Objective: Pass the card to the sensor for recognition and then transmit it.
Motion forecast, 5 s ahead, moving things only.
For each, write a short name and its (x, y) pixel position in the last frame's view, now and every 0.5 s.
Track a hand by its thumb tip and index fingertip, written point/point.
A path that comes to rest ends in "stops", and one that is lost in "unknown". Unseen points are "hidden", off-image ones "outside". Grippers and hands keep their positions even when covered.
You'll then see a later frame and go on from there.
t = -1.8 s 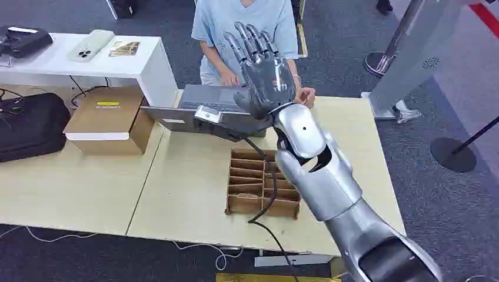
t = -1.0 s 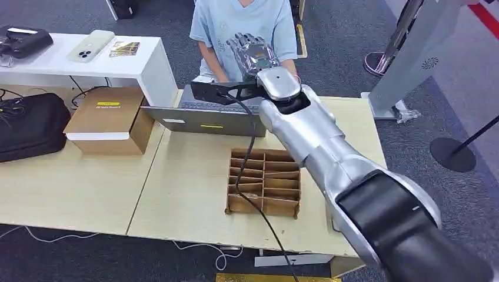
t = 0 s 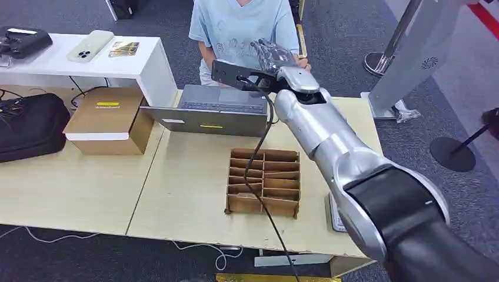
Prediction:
gold patterned card: (299, 59) hidden hidden (291, 51) (292, 56) (290, 76) (313, 109) (337, 142) (364, 170) (388, 179) (414, 190)
robot hand: (261, 72)/(252, 43) (274, 67)/(269, 41) (285, 63)/(282, 44) (291, 58)/(289, 44) (295, 58)/(297, 44) (298, 72)/(309, 59) (319, 105)/(329, 97) (341, 139)/(350, 134) (367, 169)/(376, 167) (392, 178)/(401, 179) (417, 189)/(427, 191)
human hand: (295, 61)/(302, 62) (287, 61)/(295, 62) (283, 60)/(291, 62) (283, 65)/(290, 68) (285, 82)/(292, 86) (295, 101)/(300, 105) stops

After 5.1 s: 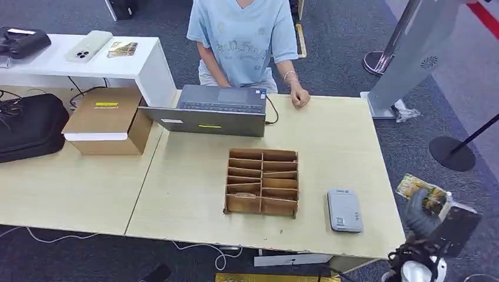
gold patterned card: (419, 192) (395, 206) (396, 212) (389, 212) (380, 208) (373, 204) (365, 201) (359, 198) (353, 196) (352, 196) (349, 196)
robot hand: (422, 192)/(433, 193) (394, 206)/(405, 203) (395, 211)/(407, 209) (389, 210)/(400, 208) (380, 207)/(391, 204) (373, 203)/(383, 199) (365, 201)/(374, 194) (358, 200)/(366, 190) (352, 199)/(359, 186) stops

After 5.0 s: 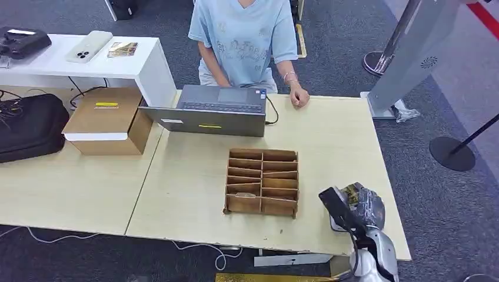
gold patterned card: (349, 196) (335, 197) (334, 196) (339, 190) (348, 178) (334, 151) (299, 109) (262, 75) (259, 67) (269, 70) (275, 72)
robot hand: (349, 199)/(356, 185) (334, 199)/(339, 186) (334, 198)/(337, 185) (338, 191)/(344, 181) (347, 176)/(356, 170) (334, 150)/(343, 143) (297, 109)/(307, 98) (259, 76)/(261, 64) (257, 74)/(257, 58) (268, 76)/(267, 61) (275, 77)/(273, 62)

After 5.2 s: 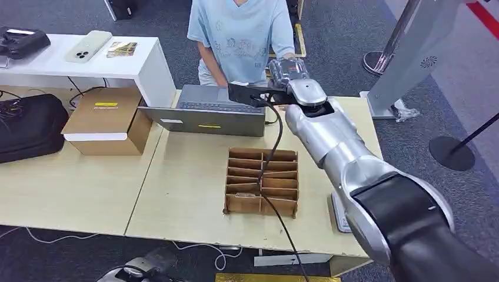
gold patterned card: (276, 72) (276, 72) hidden hidden hidden (307, 102) (307, 104) (307, 105) (307, 104) stops
robot hand: (275, 77)/(273, 62) (275, 78)/(273, 63) (277, 80)/(276, 60) (302, 113)/(299, 88) (327, 147)/(322, 115) (352, 180)/(345, 143) (327, 192)/(338, 153) (301, 204)/(331, 164) (296, 217)/(317, 176) (304, 233)/(306, 178) (269, 241)/(278, 185)
human hand: (285, 89)/(292, 93) (276, 73)/(284, 77) (279, 74)/(287, 78) (287, 83)/(295, 88) (295, 92)/(303, 98) (303, 101)/(311, 107) (303, 102)/(312, 107) (302, 103)/(313, 107) (302, 102)/(313, 105) (302, 101)/(313, 104) (305, 99)/(316, 101)

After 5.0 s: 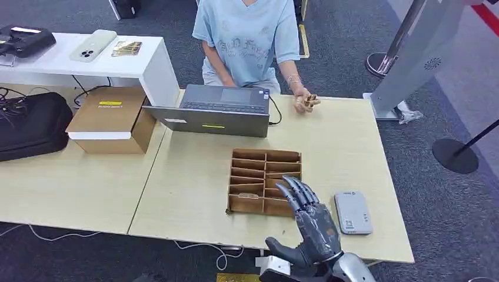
robot hand: (269, 241)/(278, 185) (267, 234)/(276, 180) (269, 226)/(276, 175) (284, 217)/(281, 170) (283, 216)/(280, 172) (285, 210)/(282, 172) (285, 209)/(283, 173) (289, 207)/(286, 177) (289, 207)/(288, 182) stops

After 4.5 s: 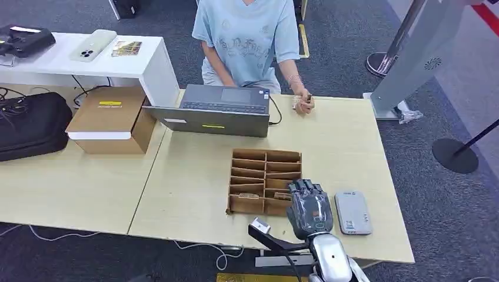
robot hand: (290, 207)/(290, 186) (290, 206)/(290, 183) (291, 205)/(290, 180) (289, 205)/(288, 181) (288, 205)/(285, 181) (287, 205)/(284, 182) (287, 205)/(285, 183) (286, 205)/(286, 184) (286, 206)/(286, 185) (287, 207)/(286, 181) (286, 207)/(285, 177)

